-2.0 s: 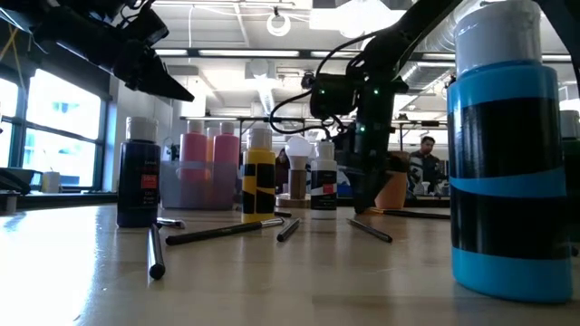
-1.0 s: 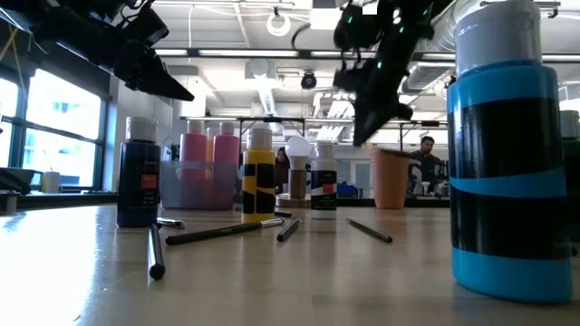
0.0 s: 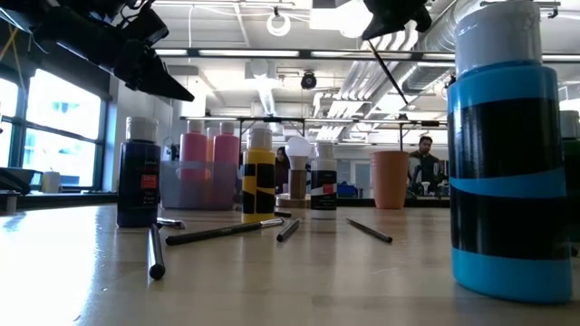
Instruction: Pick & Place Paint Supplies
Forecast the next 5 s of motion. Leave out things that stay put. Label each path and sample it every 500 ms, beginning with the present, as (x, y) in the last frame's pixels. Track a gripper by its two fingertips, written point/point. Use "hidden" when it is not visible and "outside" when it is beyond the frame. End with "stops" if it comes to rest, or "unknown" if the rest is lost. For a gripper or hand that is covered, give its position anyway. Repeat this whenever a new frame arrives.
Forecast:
black paintbrush with orange bristles: (387, 71) (380, 100) (381, 103) (389, 127) (391, 145) (384, 164) (386, 170) stops
robot's right gripper: (366, 39)/(367, 39) (364, 67)/(364, 67) (372, 70)/(372, 70) (384, 96)/(384, 96) (383, 116)/(383, 116) (376, 133)/(376, 133) (375, 132)/(378, 133) (376, 57)/(381, 60) (374, 28)/(374, 35) (376, 74)/(375, 81) (372, 112)/(372, 117)

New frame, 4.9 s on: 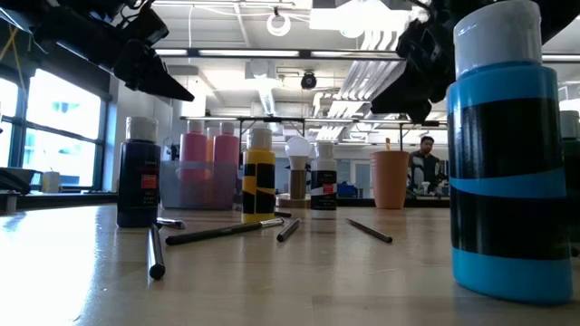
robot's left gripper: (195, 99)/(195, 98) (194, 101)/(193, 101) (193, 102)/(193, 102) (194, 101)/(194, 101) (194, 101)/(194, 100) (195, 100)/(194, 99) (201, 93)/(197, 89) (216, 125)/(213, 122) (229, 135)/(225, 130) (235, 125)/(232, 115) (240, 131)/(234, 123)
robot's right gripper: (373, 107)/(372, 113) (371, 135)/(371, 139) (369, 137)/(371, 141) (367, 131)/(369, 136) (365, 127)/(366, 132) (363, 124)/(364, 129) (353, 105)/(354, 110) stops

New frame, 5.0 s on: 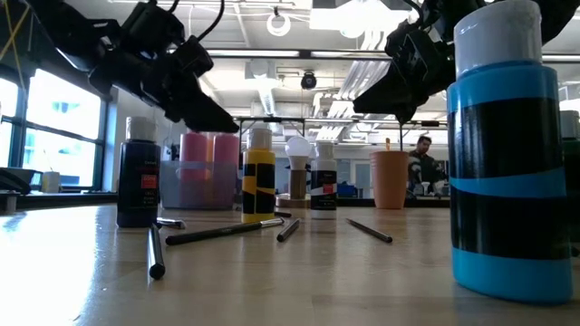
white paint bottle with black stripes: (246, 180) (246, 180) (246, 180) (246, 180) (246, 180) (246, 180) (246, 180) (244, 170) (239, 144) (204, 110) (175, 117)
robot's left gripper: (240, 131)/(234, 123) (249, 148)/(244, 141) (270, 152)/(266, 145) (267, 159)/(263, 153) (267, 159)/(264, 153) (267, 159)/(264, 153) (268, 158)/(267, 154) (268, 157)/(266, 153) (261, 124)/(259, 119) (211, 71)/(211, 66) (177, 96)/(180, 94)

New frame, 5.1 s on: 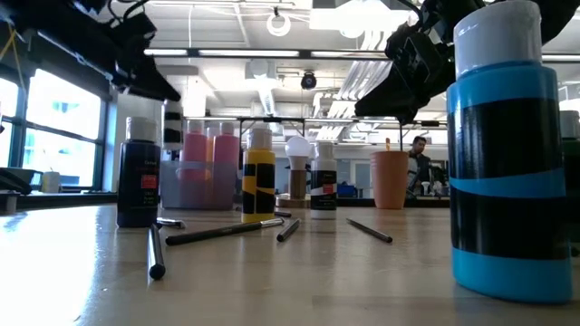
white paint bottle with black stripes: (172, 124) (175, 139) (173, 152) (174, 167) (175, 175) (175, 177) stops
robot's left gripper: (178, 101)/(182, 99) (178, 115)/(183, 115) (177, 126)/(182, 126) (179, 141)/(184, 141) (180, 146)/(186, 147) (181, 155)/(186, 156) (181, 155)/(186, 157) (176, 153)/(186, 156) (188, 135)/(198, 139) (190, 123)/(199, 124) (192, 120)/(200, 120)

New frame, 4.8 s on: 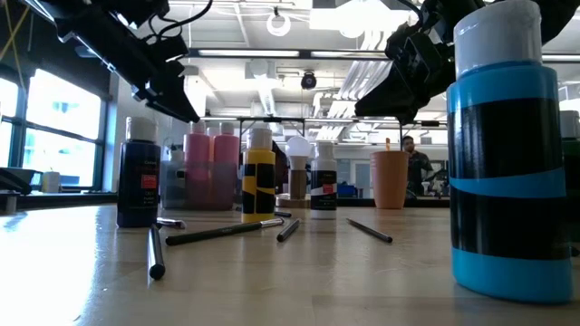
robot's left gripper: (191, 120)/(199, 120) (193, 120)/(201, 120) (195, 118)/(203, 117) (195, 113)/(202, 112) (194, 83)/(198, 81) (193, 75)/(193, 71) (193, 75)/(193, 71) (195, 77)/(191, 71) (221, 82)/(214, 79) (249, 102)/(239, 95) (272, 112)/(267, 103)

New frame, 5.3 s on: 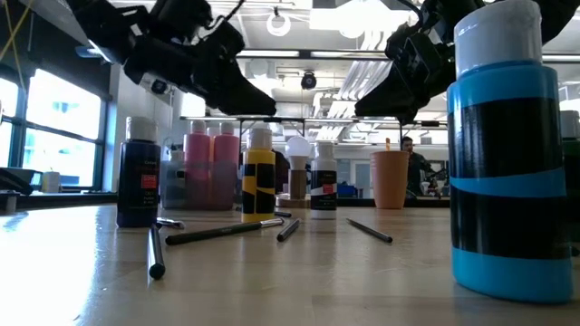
robot's left gripper: (277, 116)/(276, 110) (302, 128)/(299, 120) (306, 134)/(303, 126) (307, 132)/(304, 124) (309, 127)/(304, 117) (318, 145)/(316, 137) (322, 152)/(320, 144) (341, 160)/(340, 150) (339, 164)/(339, 155) stops

